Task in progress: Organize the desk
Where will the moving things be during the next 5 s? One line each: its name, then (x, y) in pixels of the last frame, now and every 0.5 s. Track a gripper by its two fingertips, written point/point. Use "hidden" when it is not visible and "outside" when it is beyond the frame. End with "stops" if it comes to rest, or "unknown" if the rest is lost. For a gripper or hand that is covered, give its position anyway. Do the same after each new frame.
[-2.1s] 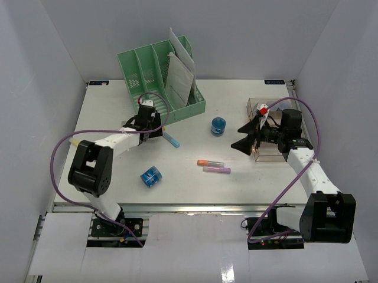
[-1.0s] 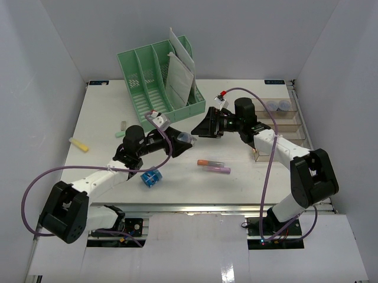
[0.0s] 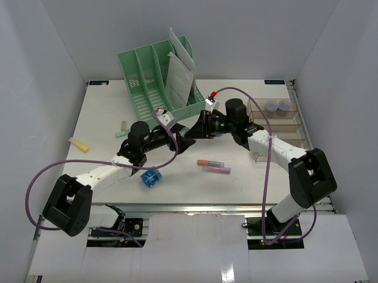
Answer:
small clear jar: (186, 133) hidden hidden hidden (258, 106) stops
blue highlighter: hidden hidden (171, 139) (171, 139) (171, 139) (171, 139) (171, 139) (170, 141) (171, 144) (194, 153) (202, 149)
robot's left gripper: (186, 127)/(195, 140) (172, 128)/(185, 142) (156, 139)/(171, 152) (156, 141)/(171, 154) (160, 146)/(175, 157) (160, 146)/(168, 145) (160, 144)/(173, 137) (163, 145)/(173, 141) (169, 148)/(173, 147) (194, 157)/(197, 158) (203, 151)/(205, 152)
robot's right gripper: (184, 136)/(190, 136) (231, 109)/(240, 108) (250, 102)/(261, 100) (254, 103)/(266, 101) (249, 111)/(262, 102) (217, 173)/(214, 158) (217, 154)/(219, 138) (219, 155)/(223, 139) (218, 156)/(221, 140) (207, 153)/(213, 146) (197, 144)/(202, 141)

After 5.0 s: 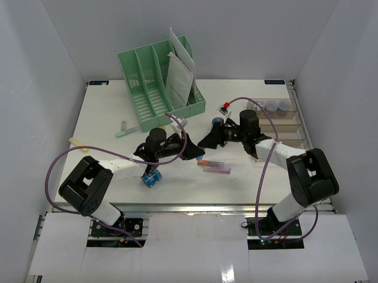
blue highlighter: (201, 149) (204, 147) (247, 118) hidden hidden hidden hidden hidden hidden hidden (268, 120)
green highlighter: (128, 131) (128, 131) (128, 131) (128, 131) hidden (128, 131) (128, 131) (127, 134) (134, 138) (153, 137) (170, 136)
robot's left gripper: (203, 151)/(205, 152) (201, 145)/(208, 149) (183, 128)/(197, 138) (153, 134)/(171, 143) (133, 131)/(151, 130) (120, 132)/(126, 120) (119, 135)/(124, 122) (122, 139)/(127, 129) (121, 142)/(124, 138) (133, 135)/(136, 131) (170, 136)/(174, 132)
robot's right gripper: (198, 144)/(203, 141) (198, 140)/(200, 139) (240, 114)/(243, 113) (264, 108)/(269, 107) (258, 114)/(274, 106) (238, 124)/(249, 111) (235, 132)/(245, 119) (239, 131)/(249, 118) (240, 132)/(250, 120) (210, 153)/(214, 136) (175, 149)/(183, 138)

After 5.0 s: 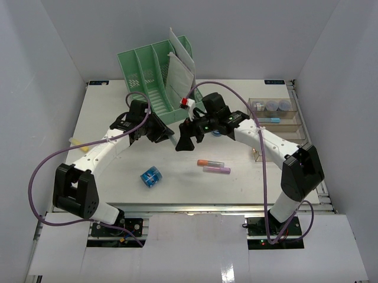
green highlighter: (170, 136) (175, 134) (206, 124) (249, 112) (262, 119) hidden hidden hidden hidden hidden hidden
yellow highlighter: (79, 144) (79, 144) (79, 144) (79, 144) (79, 144) (79, 144) hidden hidden (81, 143) (104, 128) (141, 122)
robot's left gripper: (169, 136)/(173, 132) (175, 132)/(178, 129) (168, 134)/(181, 123) (134, 125)/(153, 123) (121, 142)/(142, 141) (120, 142)/(141, 141) (111, 149)/(128, 141) (87, 147)/(98, 132) (77, 154)/(87, 142) (83, 147)/(86, 144) (145, 121)/(147, 121)
robot's right gripper: (176, 148)/(183, 137) (176, 145)/(181, 142) (182, 146)/(183, 144) (252, 123)/(254, 121) (274, 120)/(275, 117) (275, 123)/(278, 115) (271, 118)/(283, 104) (241, 133)/(251, 116) (236, 141)/(243, 125) (229, 147)/(235, 131) (203, 145)/(209, 131)

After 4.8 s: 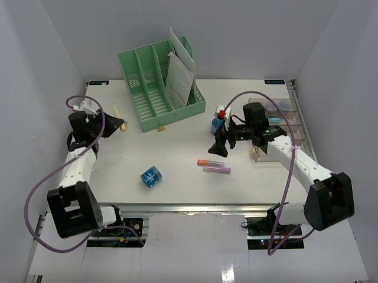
yellow highlighter: (119, 118) (177, 129) (190, 129) (197, 128) (223, 123) (265, 118) (265, 120) (266, 122) stops
orange highlighter: (211, 163) (211, 163) (211, 163) (211, 163) (211, 163) (211, 163) (211, 163) (211, 163) (211, 162) (210, 157) (209, 155)
robot's left gripper: (121, 122)/(124, 120) (180, 136)/(182, 136) (193, 134)/(194, 134) (193, 133)/(198, 134) (185, 131)/(195, 137) (170, 137)/(182, 149) (174, 142)/(183, 156) (192, 155)/(196, 165) (203, 157)/(205, 168) (204, 153)/(205, 163) (207, 152)/(207, 155)
robot's right gripper: (208, 151)/(213, 135) (188, 128)/(197, 122) (188, 120)/(195, 120) (189, 123)/(192, 123) (219, 114)/(222, 112) (257, 106)/(261, 104) (258, 109)/(262, 106) (250, 121)/(259, 108) (231, 170)/(228, 152) stops

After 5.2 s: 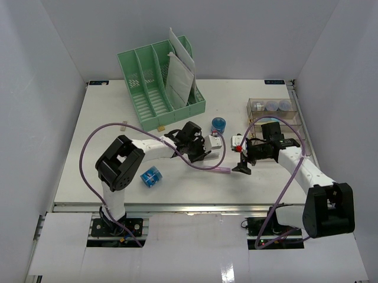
orange highlighter: (207, 157) (210, 156) (205, 153) (206, 147) (207, 146) (207, 146) (213, 140) hidden hidden hidden (271, 120)
robot's left gripper: (203, 156)/(204, 159) (205, 157)/(206, 160) (201, 159)/(201, 161) (204, 150)/(204, 152) (204, 149)/(205, 152) (204, 150)/(205, 153) (200, 141)/(206, 155) (183, 136)/(193, 152) (178, 146)/(188, 162) (177, 145)/(187, 161) (172, 141)/(184, 156)
robot's right gripper: (231, 169)/(231, 150) (221, 160)/(220, 140) (214, 159)/(211, 142) (209, 150)/(208, 138) (207, 145)/(206, 140) (206, 145)/(206, 142) (209, 143)/(209, 140) (239, 111)/(242, 109) (269, 114)/(273, 113) (265, 112)/(280, 104) (226, 147)/(228, 128)

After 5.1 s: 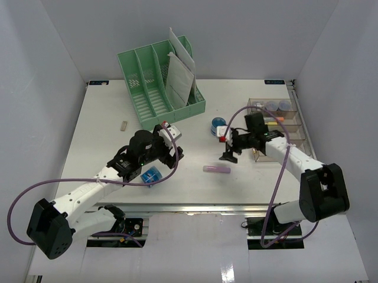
purple highlighter: (217, 170) (217, 168) (220, 162) hidden hidden hidden (269, 123) hidden (269, 123) hidden hidden
blue jar: (218, 126) (218, 126) (218, 126) (218, 126) (218, 126) (218, 126) (218, 126) (218, 126) (219, 126) (223, 128) (253, 129)
robot's left gripper: (170, 140)/(183, 154) (163, 138)/(178, 151) (161, 138)/(176, 150) stops
robot's right gripper: (220, 158)/(220, 139) (215, 172)/(217, 157) (217, 164)/(217, 160) (254, 120)/(257, 115) (268, 118)/(271, 114) (268, 120)/(272, 109) (246, 115)/(257, 103) (213, 117)/(225, 109) (210, 126)/(224, 119) (211, 131)/(221, 124) (251, 116)/(265, 110)

